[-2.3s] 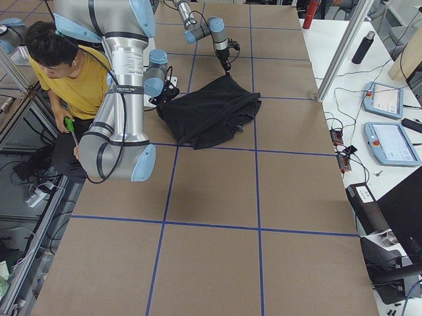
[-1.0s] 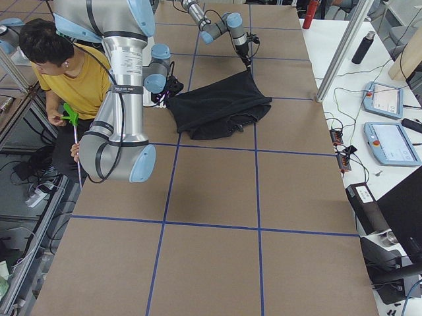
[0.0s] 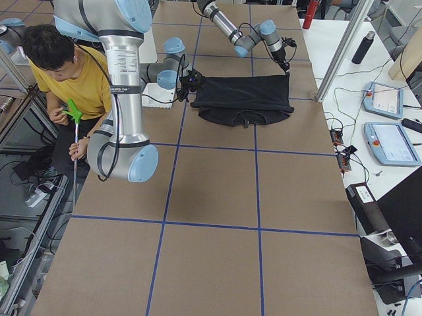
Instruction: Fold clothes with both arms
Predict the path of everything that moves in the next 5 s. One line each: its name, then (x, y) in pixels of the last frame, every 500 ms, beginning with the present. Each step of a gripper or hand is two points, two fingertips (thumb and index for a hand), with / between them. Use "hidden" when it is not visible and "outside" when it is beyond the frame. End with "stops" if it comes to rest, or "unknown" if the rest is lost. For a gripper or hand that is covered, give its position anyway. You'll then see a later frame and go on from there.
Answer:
robot's left gripper: (287, 75)/(287, 75) (291, 69)/(294, 72) (276, 57)/(280, 61) (271, 55)/(275, 58) stops
robot's right gripper: (200, 91)/(188, 101) (207, 92)/(196, 102) (202, 90)/(196, 102) (195, 98)/(196, 105) (194, 102)/(195, 106) (195, 104)/(195, 104) (189, 108)/(189, 109) (185, 110)/(185, 110) (190, 105)/(190, 112) (193, 105)/(193, 113) (195, 106)/(195, 111)

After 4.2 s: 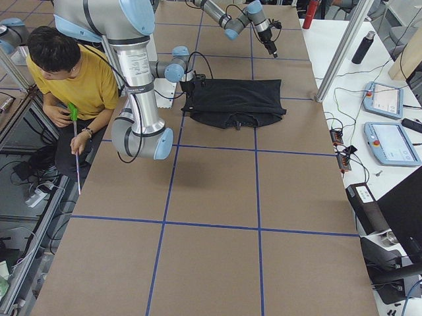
robot's right gripper: (192, 103)/(192, 112) (194, 107)/(194, 112) (196, 106)/(196, 111) (198, 109)/(198, 109) (199, 109)/(199, 109) (193, 113)/(193, 113) (194, 111)/(193, 116) (200, 108)/(198, 117) (212, 102)/(210, 110) (212, 105)/(211, 113) (208, 114)/(208, 122)

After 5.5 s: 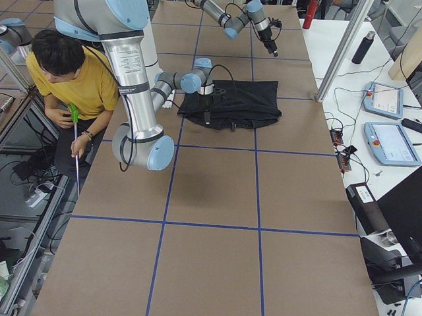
hand on the left: (71, 113)/(73, 123) (70, 111)/(73, 124) (67, 105)/(66, 116) (58, 94)/(49, 94) (57, 93)/(46, 91) (67, 106)/(62, 110) (73, 117)/(72, 126) (66, 124)/(66, 133) (63, 132)/(63, 140) (66, 136)/(66, 144) (68, 139)/(68, 147)
hand on the right: (73, 145)/(75, 157) (73, 145)/(75, 157) (72, 145)/(74, 157) (72, 145)/(74, 157) (72, 146)/(74, 157) (73, 146)/(75, 158) (74, 147)/(77, 158) (75, 149)/(80, 159) (75, 151)/(81, 160) stops
robot's right gripper: (208, 118)/(208, 127) (223, 104)/(223, 113) (228, 102)/(228, 110) (225, 105)/(225, 112) (225, 110)/(225, 117) (224, 117)/(225, 125) (223, 111)/(223, 120) (216, 102)/(207, 111) (205, 104)/(192, 112) (199, 109)/(186, 116) (196, 111)/(184, 118)

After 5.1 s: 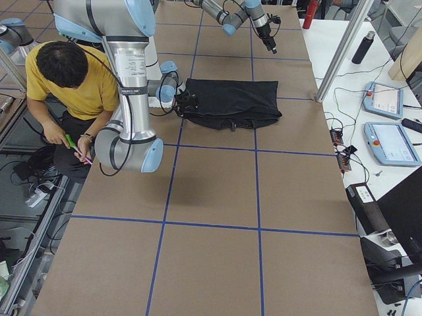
hand on the left: (68, 139)/(69, 147) (69, 138)/(69, 147) (69, 139)/(70, 148) (69, 140)/(70, 149) (70, 141)/(71, 150) (62, 137)/(64, 146) (69, 133)/(68, 142) (75, 132)/(71, 141) stops
robot's left gripper: (270, 51)/(274, 54) (269, 51)/(274, 54) (269, 51)/(274, 54) (269, 51)/(274, 54) (269, 51)/(274, 54) (269, 51)/(274, 54) (264, 47)/(269, 48) (238, 56)/(243, 54) (210, 67)/(215, 67) (193, 76)/(197, 77) (187, 79)/(191, 80)
robot's right gripper: (196, 111)/(185, 118) (196, 113)/(186, 119) (196, 114)/(187, 119) (196, 114)/(188, 119) (195, 114)/(191, 116) (193, 114)/(193, 114) stops

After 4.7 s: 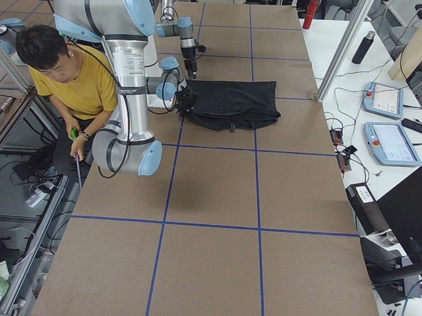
black shirt: (231, 104) (231, 104) (231, 104) (234, 104) (237, 104) (241, 104) (246, 105) (249, 105) stops
green-handled reacher stick: (77, 157) (76, 160) (68, 181) (67, 189) (68, 192) (68, 195) (67, 195) (65, 195) (64, 196) (57, 201) (48, 210)
hand on the left: (79, 130)/(73, 140) (77, 133)/(71, 142) (71, 156)/(64, 163) (71, 166)/(64, 172) (72, 172)/(65, 177) (73, 176)/(65, 180) (71, 174)/(64, 178) (69, 172)/(62, 176) (68, 172)/(60, 176) (60, 174)/(51, 177) (46, 178)/(38, 180)
robot's left gripper: (190, 77)/(194, 79) (187, 80)/(190, 81) (188, 81)/(188, 81) (187, 76)/(187, 76) (200, 65)/(200, 65) (225, 60)/(225, 60) (251, 66)/(251, 66) (272, 66)/(275, 67) (273, 60)/(280, 63) (269, 54)/(273, 56) (263, 45)/(266, 47)
robot's right gripper: (191, 113)/(191, 113) (191, 113)/(191, 113) (191, 113)/(191, 113) (190, 109)/(190, 110) (195, 101)/(195, 101) (220, 99)/(220, 100) (246, 104)/(245, 104) (275, 109)/(272, 111) (283, 97)/(272, 106) (270, 97)/(260, 108) (250, 97)/(244, 105)

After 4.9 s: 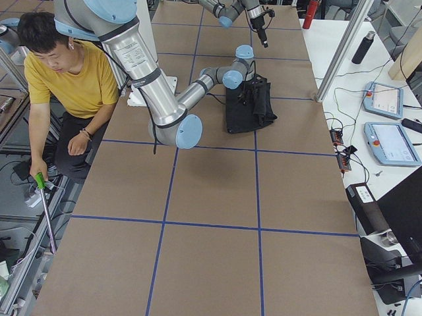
green-handled reacher stick: (47, 211) (52, 207) (56, 205) (55, 207) (59, 202) (61, 200) (61, 199) (61, 200) (65, 193) (72, 182) (67, 189)
hand on the left: (45, 178)/(37, 180) (53, 178)/(45, 180) (58, 178)/(49, 181) (56, 178)/(48, 181) (61, 177)/(52, 179) (64, 175)/(56, 178) (65, 175)/(56, 177) (64, 176)/(55, 178) (68, 171)/(59, 174) (74, 164)/(66, 167) (71, 163)/(63, 166)
robot's left gripper: (264, 46)/(266, 48) (261, 42)/(263, 44) (260, 41)/(262, 44) (259, 41)/(262, 43) (259, 41)/(261, 44) (259, 41)/(261, 44) (258, 41)/(261, 44) (258, 41)/(260, 44) (257, 41)/(259, 43) (258, 38)/(260, 41) (260, 25)/(259, 29)
robot's right gripper: (252, 96)/(245, 106) (246, 103)/(246, 103) (257, 102)/(257, 102) (282, 97)/(282, 97) (284, 87)/(284, 87) (261, 83)/(261, 83) (253, 92)/(253, 92) (268, 88)/(268, 88) (278, 83)/(278, 83) (287, 78)/(287, 78) (284, 94)/(284, 94)

